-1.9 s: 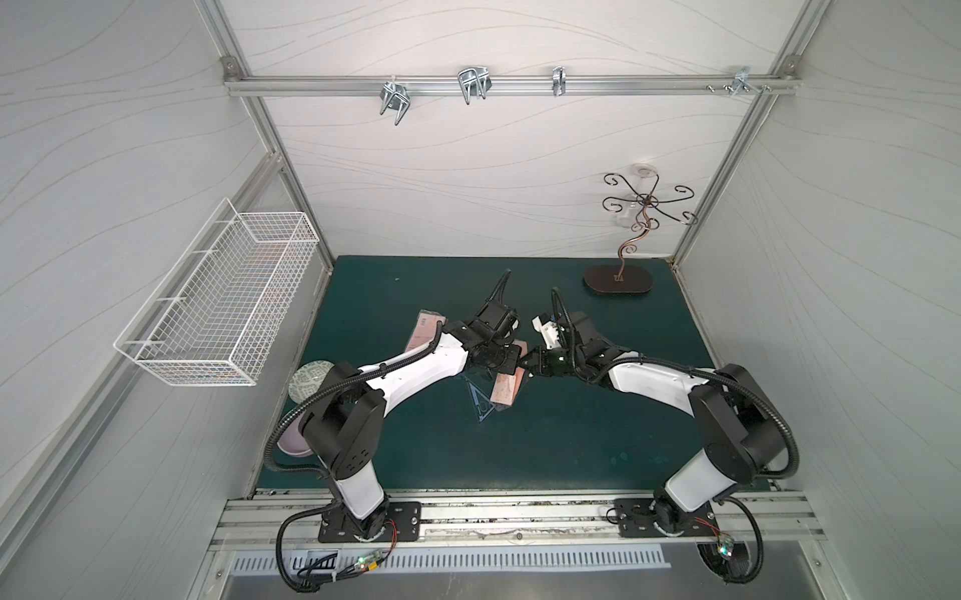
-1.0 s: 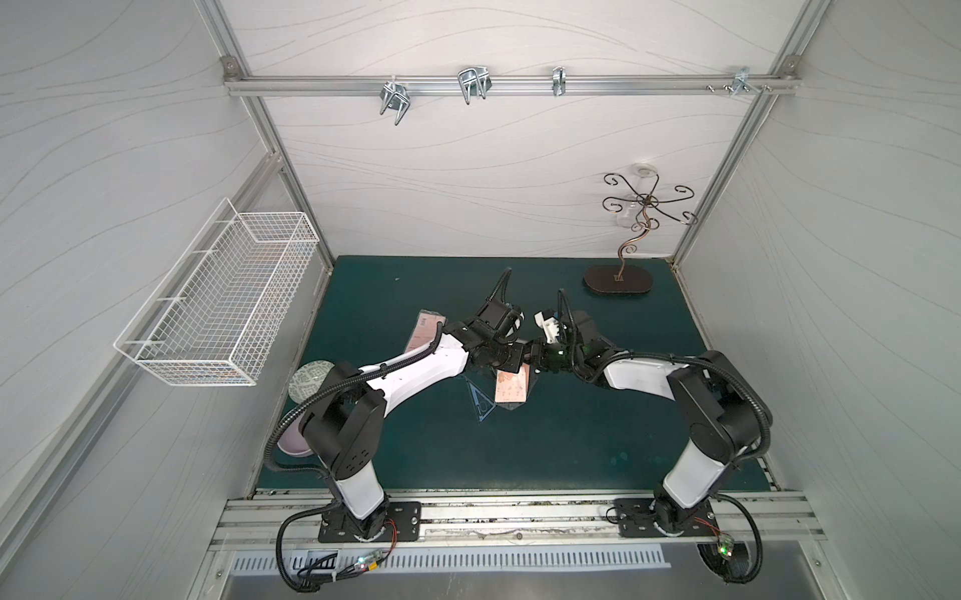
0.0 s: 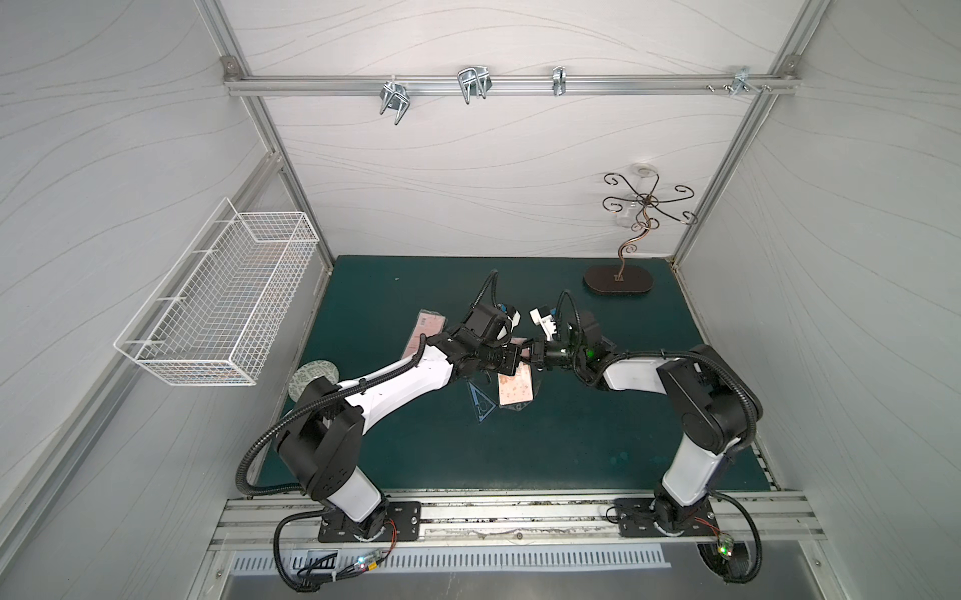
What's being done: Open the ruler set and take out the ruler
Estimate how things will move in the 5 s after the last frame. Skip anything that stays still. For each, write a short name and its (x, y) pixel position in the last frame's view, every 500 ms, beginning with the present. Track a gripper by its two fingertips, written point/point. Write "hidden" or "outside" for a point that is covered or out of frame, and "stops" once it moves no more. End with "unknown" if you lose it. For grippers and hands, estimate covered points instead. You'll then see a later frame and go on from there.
translucent straight ruler: hidden hidden (532, 364) (548, 353) (559, 351) (553, 351) stops
right gripper: (521, 352)/(524, 360) (525, 351)/(528, 357) (536, 349)/(538, 354) (558, 339)/(559, 343) (567, 334)/(568, 339) (556, 331)/(559, 336) (553, 331)/(557, 337) (533, 337)/(537, 343) (528, 346)/(532, 352) (527, 354)/(532, 361) (528, 357)/(532, 364)

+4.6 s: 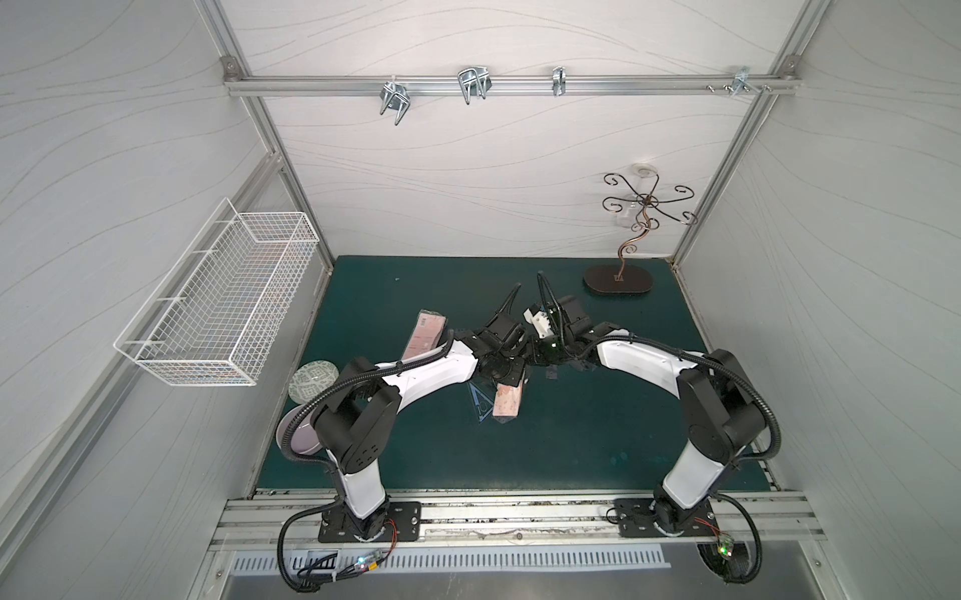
pink ruler set pouch: (510, 388) (515, 384) (520, 378) (522, 374) (522, 370) (523, 369) (526, 372) (530, 375) (533, 378) (536, 381) (539, 385)
left gripper: (518, 382)/(524, 372) (519, 379)/(525, 368) (519, 375)/(525, 363) (522, 371)/(528, 359) (524, 367)/(530, 357) (527, 366)/(532, 357) (527, 368)/(532, 359) (527, 371)/(532, 361) (531, 381)/(537, 371) (536, 391)/(542, 381) (539, 399)/(547, 388)
right gripper: (527, 355)/(532, 363) (528, 357)/(532, 364) (530, 359)/(533, 366) (530, 358)/(533, 364) (529, 357)/(532, 364) (529, 357)/(532, 364) (531, 361)/(534, 367) (533, 364)/(536, 371) (538, 368)/(541, 374) (543, 371)/(546, 377) (547, 374)/(550, 379)

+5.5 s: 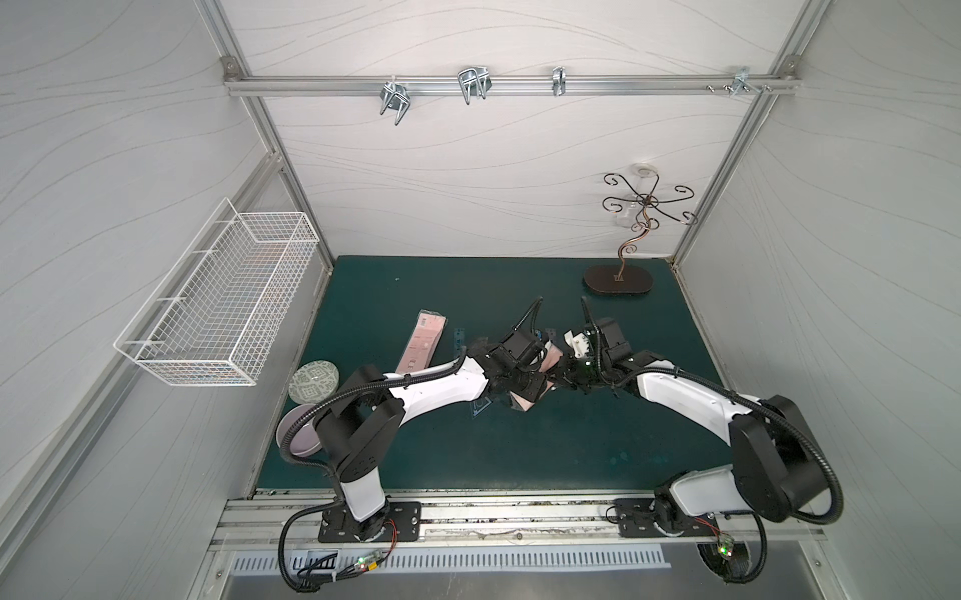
pink ruler set pouch: (536, 378) (532, 384) (531, 385) (537, 389) (541, 390) (549, 391) (553, 390) (554, 390) (560, 396) stops
left gripper: (536, 397)/(544, 387) (530, 399)/(539, 388) (508, 389)/(517, 381) (515, 400)/(524, 391) (517, 401)/(526, 392) (520, 400)/(528, 391) (522, 396)/(532, 387) (551, 402)/(562, 388) (559, 415)/(571, 400) (567, 416)/(579, 400) (571, 418)/(583, 402)
right gripper: (547, 372)/(550, 378) (544, 374)/(548, 379) (543, 368)/(547, 374) (535, 376)/(542, 382) (544, 389)/(549, 396) (559, 394)/(563, 402) (568, 399)/(572, 406) (571, 400)/(575, 408) (577, 400)/(581, 406) stops

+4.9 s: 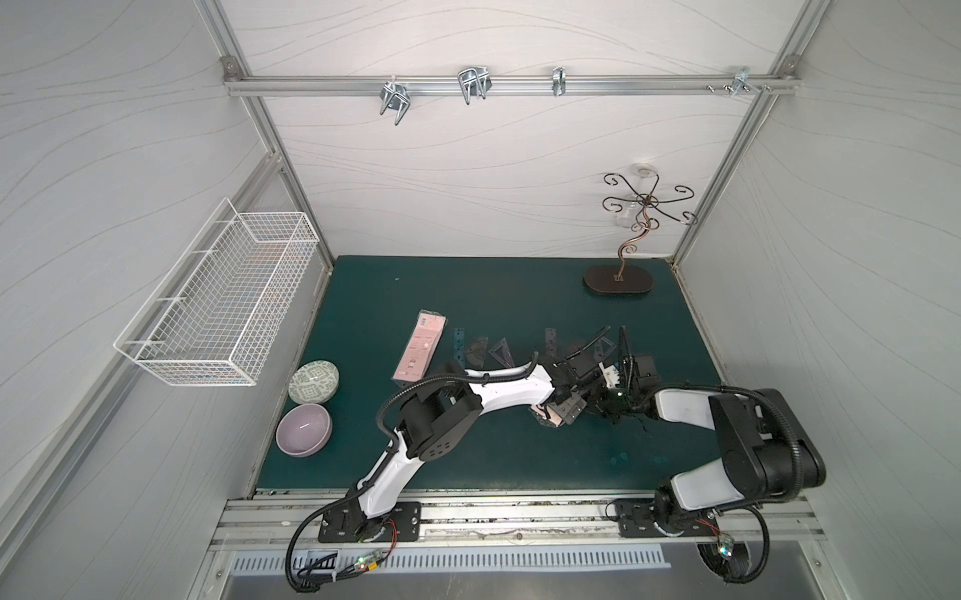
pink ruler set pouch: (565, 402) (566, 400) (568, 396) (562, 394) (559, 386) (556, 379) stops
left gripper: (571, 418)/(583, 402) (571, 418)/(583, 401) (566, 414)/(580, 397) (559, 413)/(572, 395) (555, 406)/(569, 387) (554, 399)/(569, 379) stops
right gripper: (584, 402)/(589, 408) (583, 402)/(588, 408) (580, 400)/(584, 406) (581, 399)/(585, 405) (582, 379)/(586, 386) (582, 359)/(585, 367) (582, 357)/(585, 364) (581, 354)/(584, 362) (576, 361)/(579, 368) (570, 370)/(574, 377) (565, 379)/(569, 387)

